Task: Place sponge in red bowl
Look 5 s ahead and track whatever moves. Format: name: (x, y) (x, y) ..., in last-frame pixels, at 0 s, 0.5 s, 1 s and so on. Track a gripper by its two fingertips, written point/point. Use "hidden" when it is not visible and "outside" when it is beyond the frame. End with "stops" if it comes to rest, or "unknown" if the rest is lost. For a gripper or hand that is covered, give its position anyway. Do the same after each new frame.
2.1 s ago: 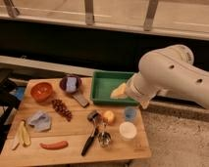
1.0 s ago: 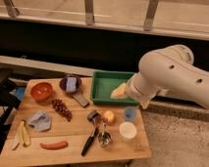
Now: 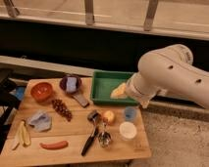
robot's right gripper: (117, 97)/(145, 105) (101, 88)/(129, 91) (88, 83)/(115, 84) (86, 83)/(113, 84) (66, 81)/(92, 81) (49, 81)/(75, 78) (50, 79)/(75, 76) (47, 73)/(70, 68) (49, 74)/(72, 69) (52, 77)/(74, 74) (56, 80)/(77, 80)

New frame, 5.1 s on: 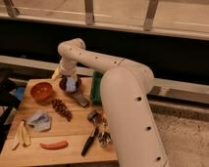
blue sponge: (71, 84) (71, 84) (71, 84) (71, 84) (71, 84) (71, 85) (71, 85) (70, 86) (69, 87) (69, 85) (68, 81)
gray rectangular block: (80, 99) (80, 99) (80, 99) (80, 99) (80, 99) (80, 99) (81, 99) (81, 100) (81, 100) (82, 101) (83, 103)
robot's right gripper: (57, 80)/(77, 80) (61, 80)/(81, 80) (62, 79)/(81, 79) (62, 77)/(81, 78) (62, 78)/(81, 78) (62, 80)/(80, 80) (63, 81)/(81, 82) (64, 83)/(81, 84) (66, 85)/(77, 85) (71, 83)/(72, 84) (69, 78)/(70, 78)

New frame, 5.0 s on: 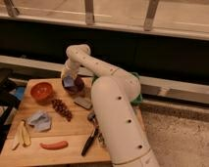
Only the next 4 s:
blue sponge: (68, 81) (65, 81) (56, 82) (47, 83) (41, 85) (41, 86) stops
robot's right gripper: (69, 78)/(70, 78) (66, 78)/(67, 78) (60, 74)/(61, 74) (47, 78)/(49, 78) (39, 82)/(41, 82) (37, 83)/(45, 82) (36, 83)/(49, 83) stops

